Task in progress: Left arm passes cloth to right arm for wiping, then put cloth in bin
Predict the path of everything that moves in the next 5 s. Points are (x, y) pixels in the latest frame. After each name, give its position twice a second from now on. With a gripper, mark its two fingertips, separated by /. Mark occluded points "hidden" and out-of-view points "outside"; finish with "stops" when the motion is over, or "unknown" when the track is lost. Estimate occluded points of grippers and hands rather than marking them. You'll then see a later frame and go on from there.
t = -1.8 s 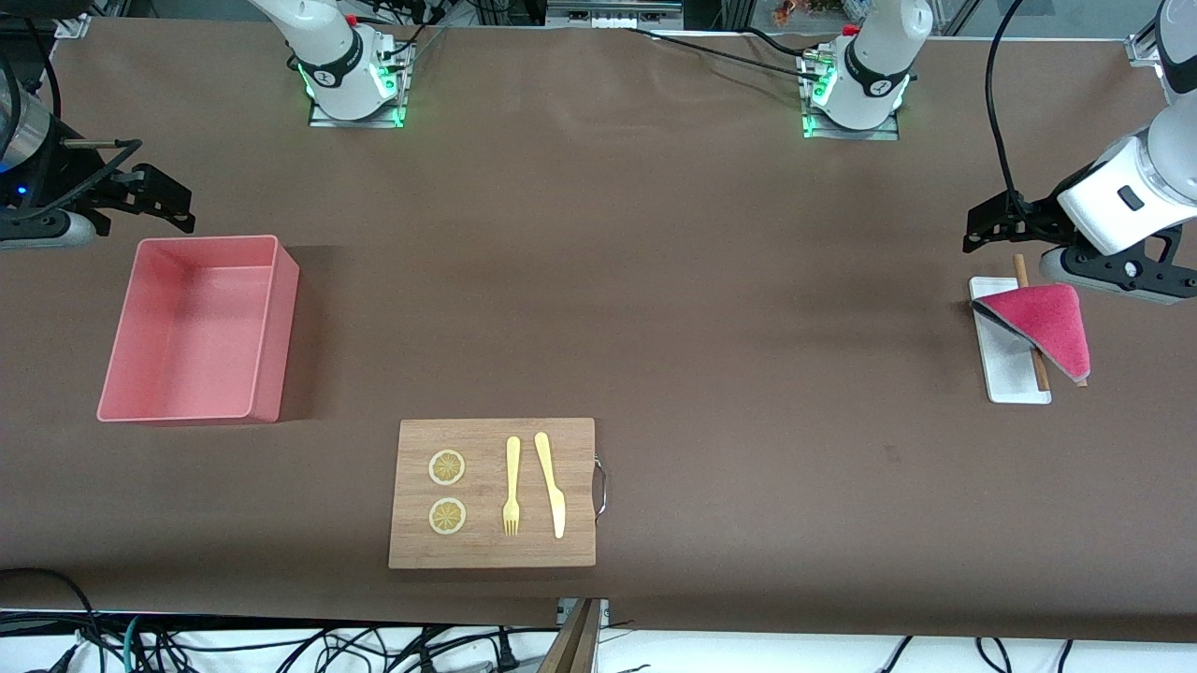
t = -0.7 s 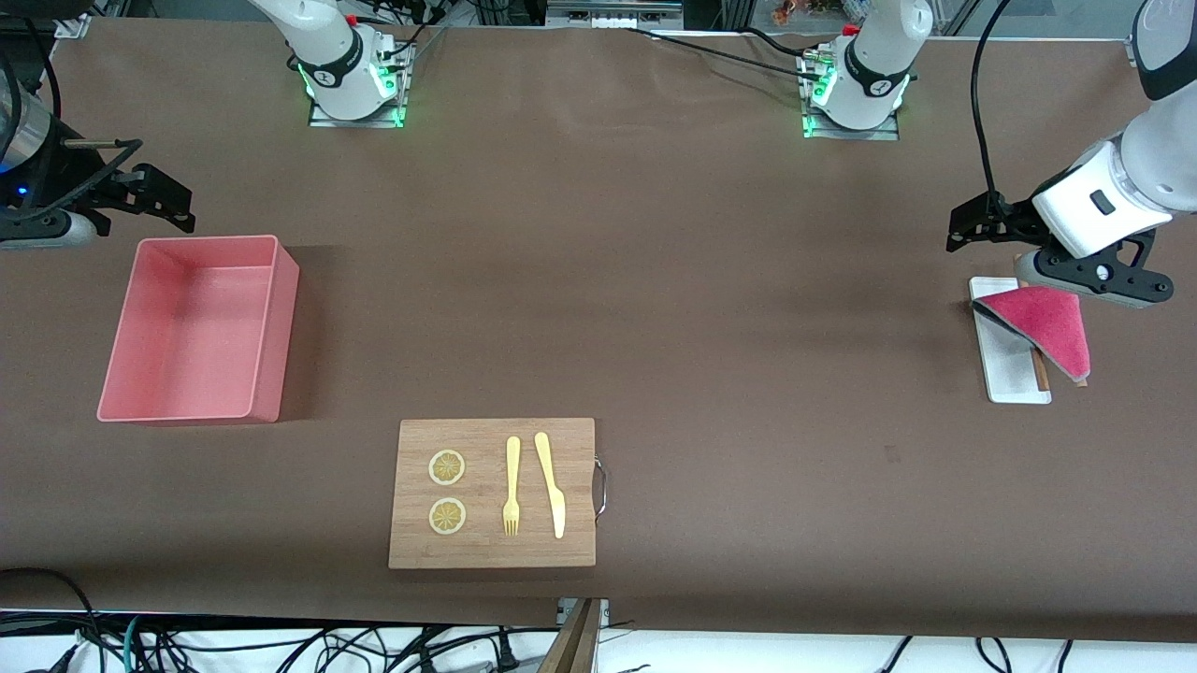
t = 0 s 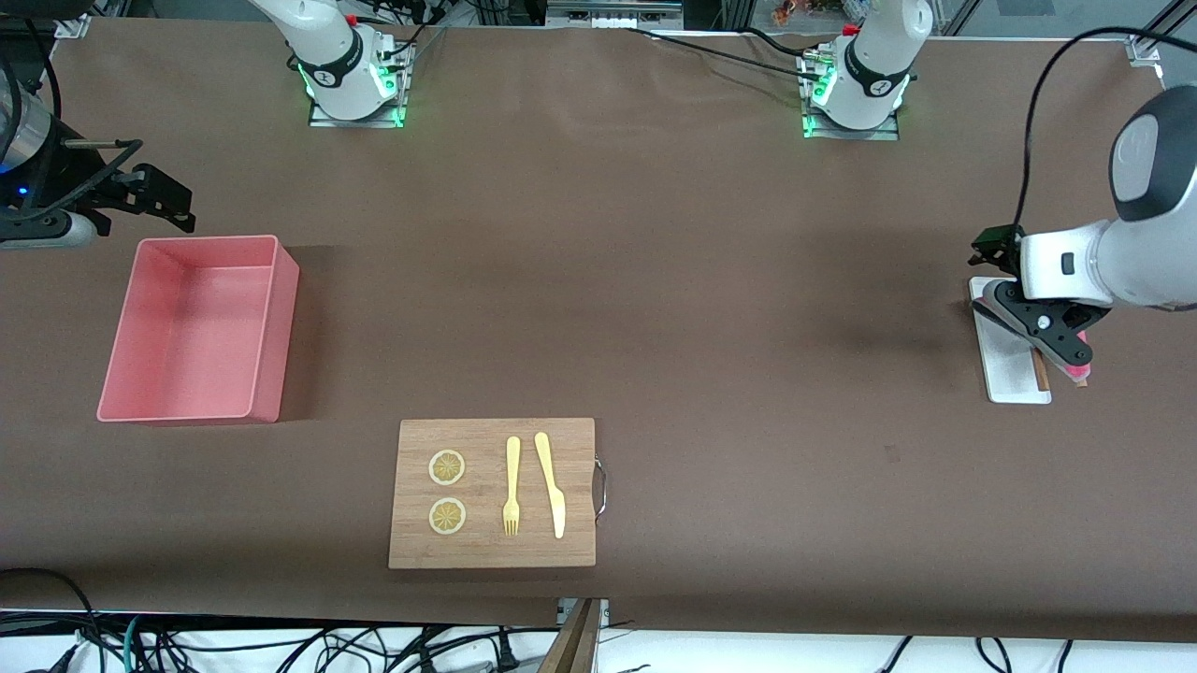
pink cloth: (1044, 323) (1044, 323) (1044, 323) (1044, 323) (1044, 323) (1043, 323) (1020, 327) (910, 328) (773, 313) (658, 292) (568, 278)
robot's left gripper: (977, 259)/(1028, 302) (1039, 299)/(1061, 352) (1058, 334)/(1065, 388) (1058, 345)/(1057, 380) (1062, 350)/(1060, 372) (1066, 357)/(1065, 358) (1061, 330)/(1061, 330) (976, 304)/(976, 305) (843, 271)/(844, 272) (674, 246)/(675, 247) (559, 220)/(560, 220)
robot's right gripper: (112, 229)/(189, 226) (112, 229)/(189, 226) (112, 229)/(189, 226) (112, 229)/(189, 226) (112, 229)/(189, 226) (112, 229)/(189, 227) (112, 229)/(189, 227) (120, 239)/(197, 235) (156, 245)/(227, 234) (186, 233)/(249, 200) (190, 238)/(252, 203)

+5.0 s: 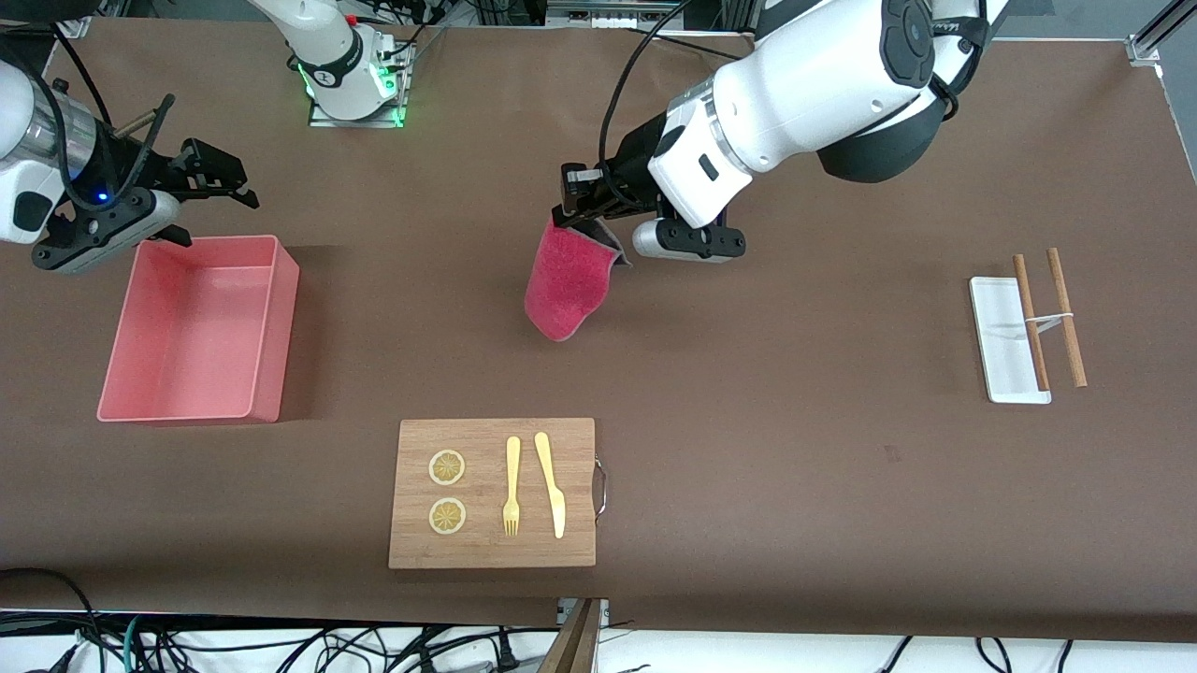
pink cloth: (569, 279) (586, 295) (641, 318) (636, 292) (614, 267) (657, 323) (599, 300) (573, 293) (609, 306) (603, 312) (620, 317)
robot's left gripper: (558, 219)/(558, 219) (565, 231)/(565, 231) (684, 268)/(684, 268) (774, 277)/(775, 277) (682, 234)/(682, 234) (606, 234)/(607, 234) (594, 234)/(594, 234) (596, 236)/(597, 236) (598, 238)/(599, 238) (610, 251)/(611, 251) (594, 239)/(595, 239)
robot's right gripper: (191, 238)/(252, 203) (195, 242)/(255, 206) (195, 243)/(256, 208) (249, 272)/(302, 229) (356, 298)/(398, 247) (456, 297)/(488, 238) (516, 286)/(543, 223) (513, 305)/(538, 243) (516, 330)/(540, 268) (528, 357)/(553, 295) (561, 383)/(587, 322)

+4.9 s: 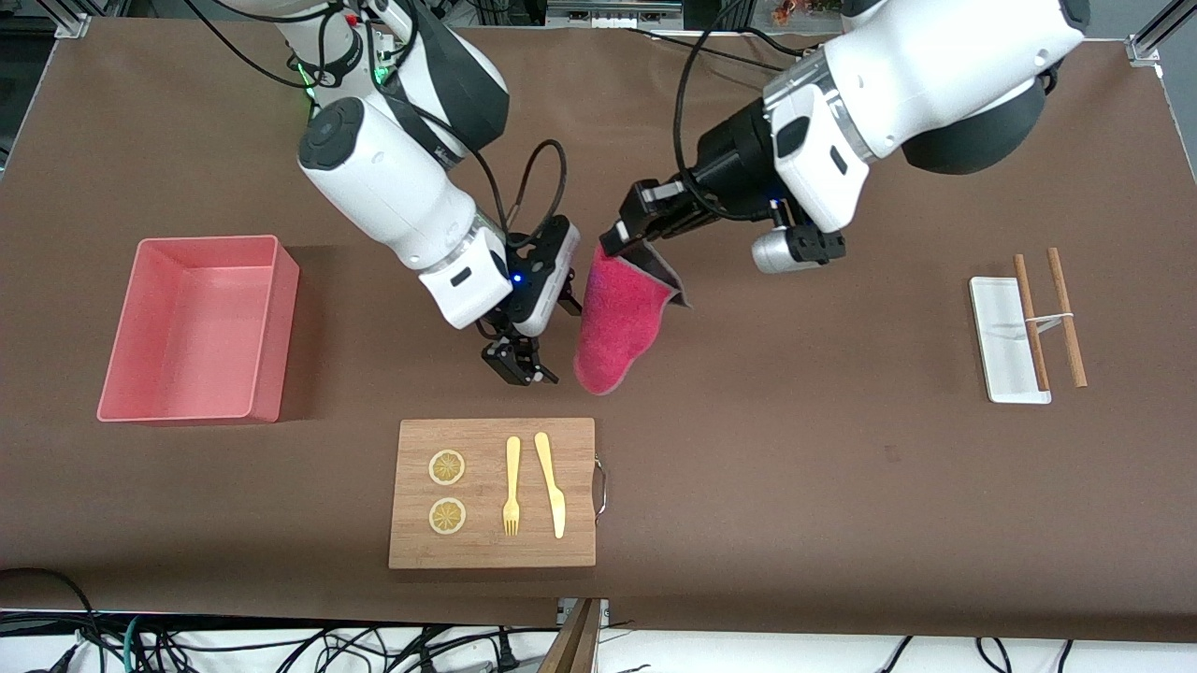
pink cloth: (621, 316) (617, 320) (612, 315) (607, 310) (603, 306) (604, 305) (599, 305) (606, 304) (613, 303) (620, 309) (606, 311)
robot's right gripper: (552, 381)/(577, 319) (581, 388)/(607, 329) (569, 396)/(597, 337) (539, 395)/(566, 335) (548, 383)/(574, 323) (562, 374)/(585, 314) (576, 374)/(588, 313) (579, 374)/(584, 314) (591, 365)/(593, 307) (605, 353)/(604, 295) (577, 357)/(577, 298)

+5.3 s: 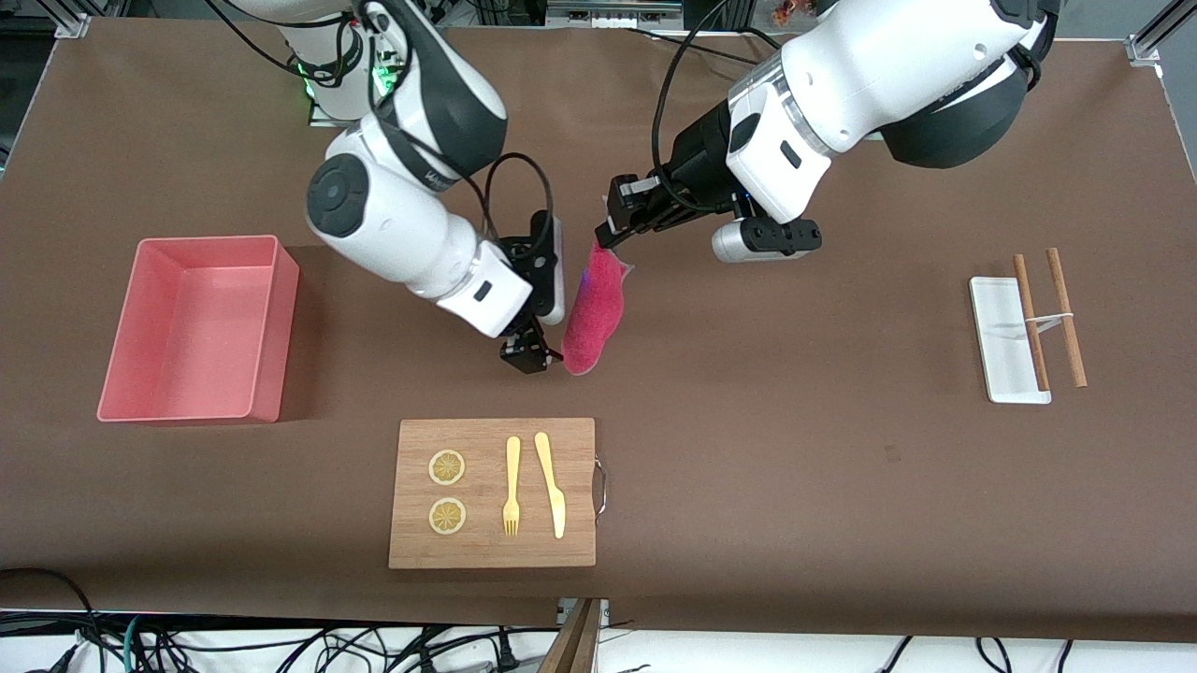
pink cloth: (595, 308) (598, 303) (600, 300) (589, 287) (572, 278) (536, 289) (489, 310) (421, 318) (352, 306) (328, 295) (334, 307)
robot's left gripper: (600, 239)/(601, 239) (600, 239)/(601, 239) (599, 238)/(600, 238) (582, 219)/(582, 219) (537, 191)/(537, 191) (543, 197)/(543, 197) (536, 197)/(553, 200) (636, 227)/(696, 224) (800, 323)/(864, 317) (887, 314)/(955, 333) (948, 269)/(1025, 292)
robot's right gripper: (556, 359)/(556, 299) (544, 370)/(545, 305) (557, 365)/(555, 299) (571, 364)/(569, 298) (583, 359)/(582, 298) (566, 349)/(566, 337) (510, 329)/(510, 328) (420, 305)/(420, 304) (323, 269)/(324, 268) (313, 251)/(315, 250) (323, 282)/(324, 282)

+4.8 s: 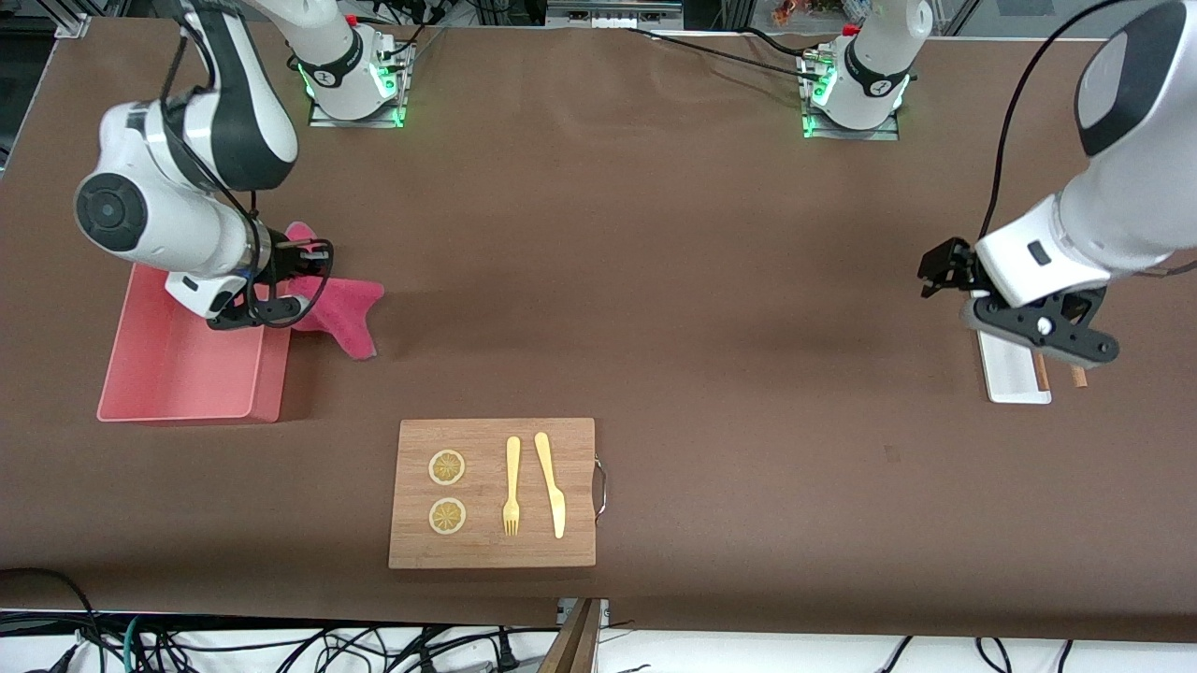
pink cloth: (331, 301) (339, 319) (367, 329) (429, 325) (503, 311) (501, 326) (435, 344) (360, 345) (279, 341) (195, 324) (176, 323)
robot's left gripper: (928, 292)/(1002, 317) (946, 248)/(1022, 268) (992, 254)/(1069, 263) (996, 252)/(1073, 260) (995, 250)/(1073, 256) (988, 247)/(1064, 254) (982, 245)/(1057, 252) (977, 242)/(1051, 249) (962, 235)/(1036, 243) stops
robot's right gripper: (318, 272)/(319, 272) (326, 303)/(328, 302) (370, 318)/(371, 318) (457, 307)/(458, 307) (523, 285)/(524, 286) (480, 304)/(481, 305) (396, 325)/(397, 326) (312, 334)/(313, 335) (262, 312)/(263, 312) (155, 284)/(156, 285) (153, 282)/(154, 282)

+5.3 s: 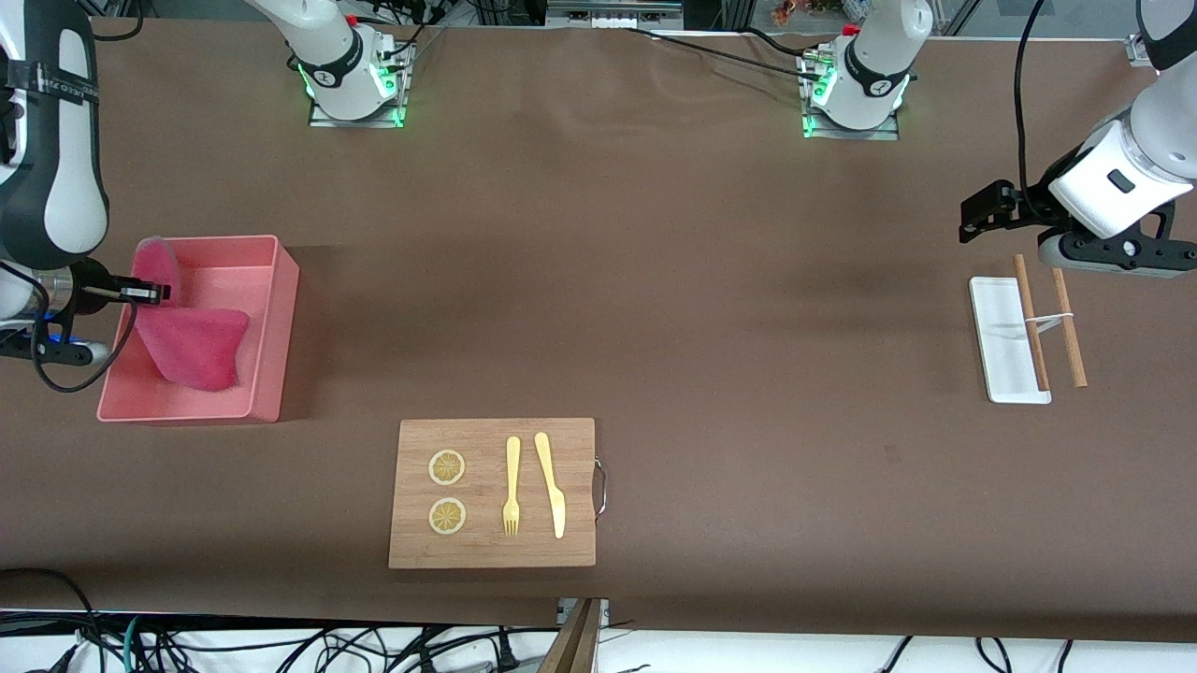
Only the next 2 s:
pink cloth: (189, 331) (204, 342) (219, 353) stops
robot's right gripper: (158, 289)/(165, 290) (138, 296)/(188, 303) (104, 292)/(172, 297) (85, 232)/(156, 232) (96, 220)/(168, 217)

